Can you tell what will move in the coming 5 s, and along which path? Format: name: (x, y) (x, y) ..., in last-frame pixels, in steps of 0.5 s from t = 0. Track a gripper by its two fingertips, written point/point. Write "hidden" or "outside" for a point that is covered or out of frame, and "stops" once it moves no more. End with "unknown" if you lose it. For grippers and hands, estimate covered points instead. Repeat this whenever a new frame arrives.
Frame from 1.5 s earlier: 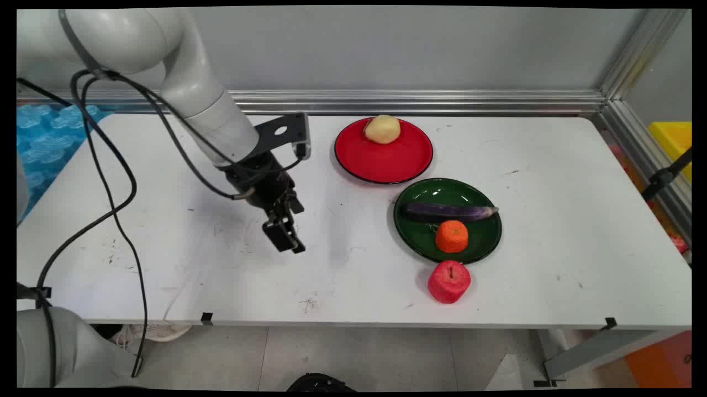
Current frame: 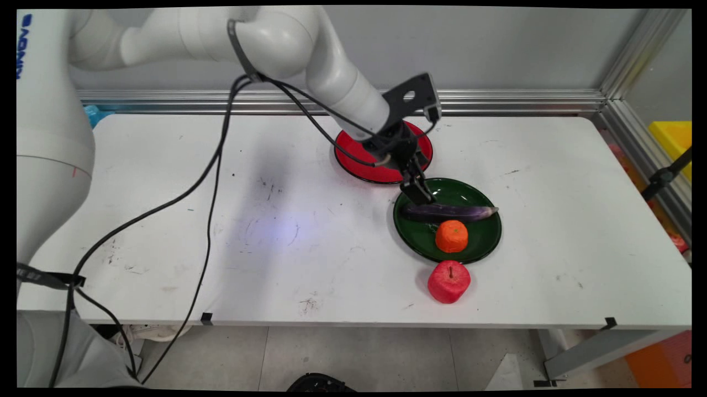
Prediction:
purple eggplant: (449, 212) (449, 212) (449, 212) (449, 211) (449, 210) (453, 201) (445, 181) (413, 176) (373, 177) (350, 179) (336, 180)
black robot gripper: (429, 203)/(425, 180) (430, 213)/(427, 190) (432, 223)/(429, 200) (434, 227)/(432, 207) (435, 222)/(434, 208) (440, 210)/(438, 198) (431, 190)/(429, 178) (399, 185)/(397, 173) (360, 186)/(359, 174) (336, 187)/(336, 175) (322, 189)/(322, 177)

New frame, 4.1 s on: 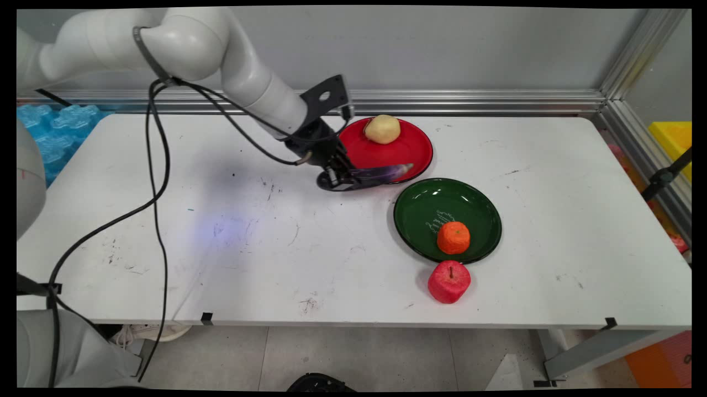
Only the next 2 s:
purple eggplant: (362, 178) (345, 179) (338, 182) (345, 187) (350, 194)
black robot gripper: (349, 186)/(349, 174) (332, 188)/(332, 176) (324, 191)/(324, 179) (331, 198)/(331, 185) (335, 207)/(336, 185)

